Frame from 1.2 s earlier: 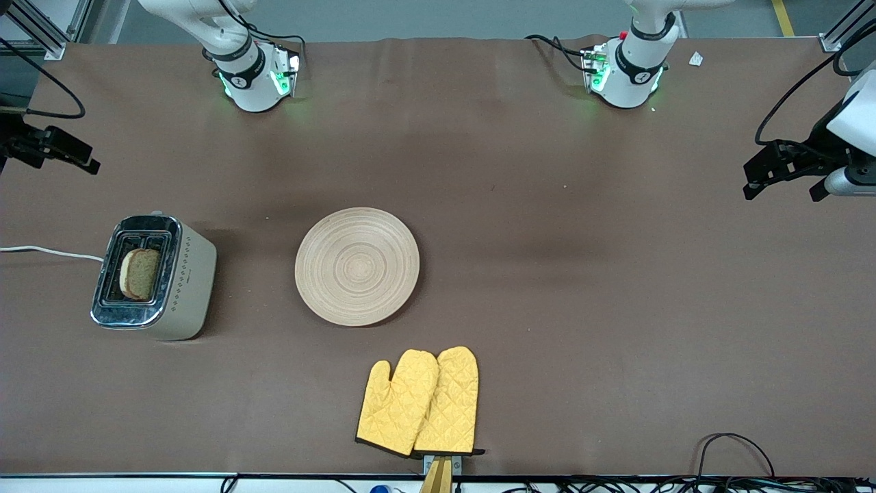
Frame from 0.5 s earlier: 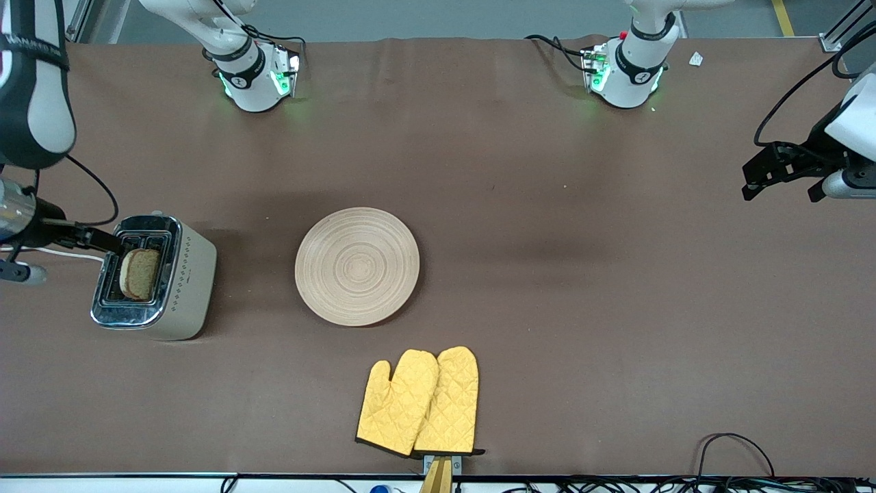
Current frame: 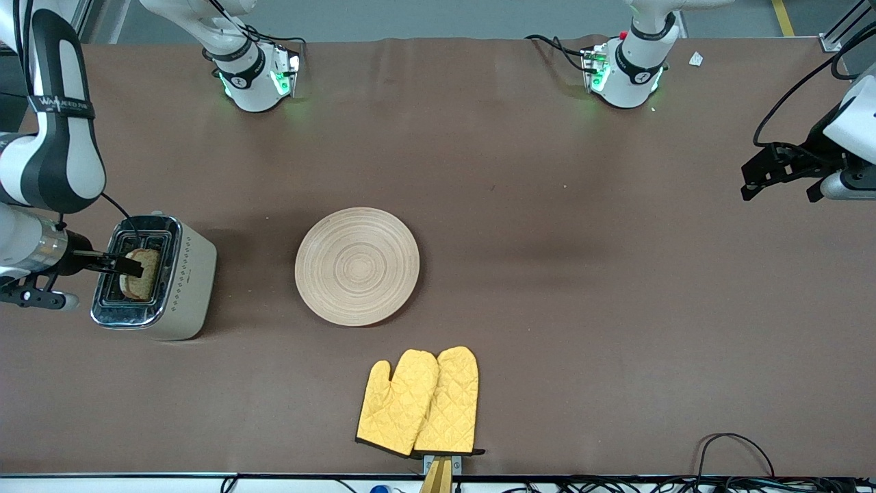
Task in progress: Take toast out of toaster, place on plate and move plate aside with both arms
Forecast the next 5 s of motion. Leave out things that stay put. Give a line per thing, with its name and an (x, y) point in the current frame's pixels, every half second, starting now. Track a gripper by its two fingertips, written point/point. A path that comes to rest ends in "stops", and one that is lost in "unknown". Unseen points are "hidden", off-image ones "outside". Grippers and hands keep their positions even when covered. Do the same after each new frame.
slice of toast: (144, 274) (144, 274) (141, 274) (228, 279) (334, 283) (370, 266) (353, 268) (342, 270) (341, 270) (342, 275) (401, 279)
round wooden plate: (357, 266) (357, 266) (357, 266) (357, 266) (357, 266) (357, 266) (357, 266) (357, 266) (355, 266) (357, 272) (419, 279)
robot's left gripper: (747, 196)/(807, 197) (746, 196)/(807, 197) (747, 196)/(807, 197) (746, 196)/(807, 197) (727, 200)/(783, 202) (627, 226)/(662, 229) (502, 259)/(530, 257) (399, 253)/(427, 253) (393, 258)/(411, 261) (397, 266)/(402, 267) (464, 297)/(467, 298)
robot's right gripper: (94, 265)/(137, 272) (120, 269)/(138, 272) (126, 272)/(131, 272) (226, 269)/(231, 270) (330, 267)/(335, 267) (359, 249)/(363, 249) (308, 259)/(327, 261) (175, 265)/(219, 268) (81, 229)/(134, 233) (49, 204)/(104, 210) (55, 199)/(111, 203)

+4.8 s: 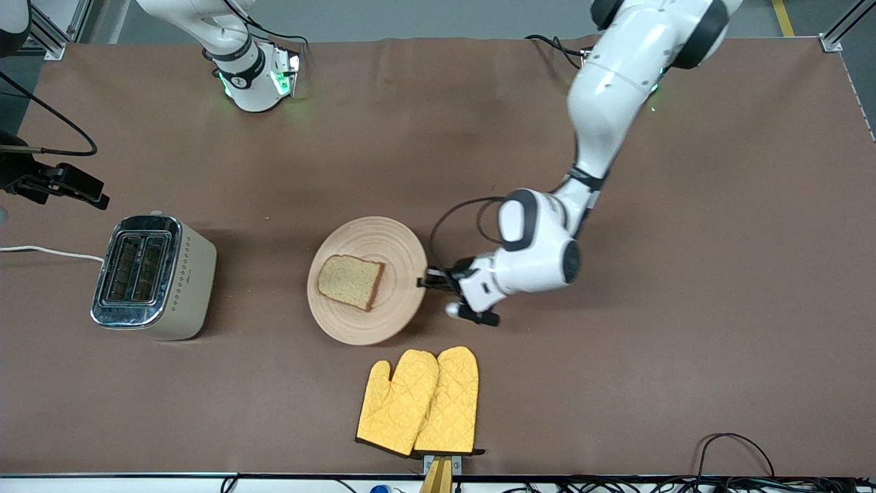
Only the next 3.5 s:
slice of toast: (350, 281) (485, 276) (604, 273) (615, 275) stops
round wooden plate: (367, 281) (506, 277) (629, 274) (637, 275) stops
robot's left gripper: (418, 284)/(421, 285) (563, 299)/(565, 300) (689, 288)/(689, 290) (692, 288)/(692, 289) (714, 294)/(719, 307) (691, 275)/(733, 302) (713, 220)/(777, 231) (708, 172)/(767, 174)
robot's right gripper: (48, 199)/(104, 204) (55, 188)/(111, 192) (40, 182)/(97, 187) stops

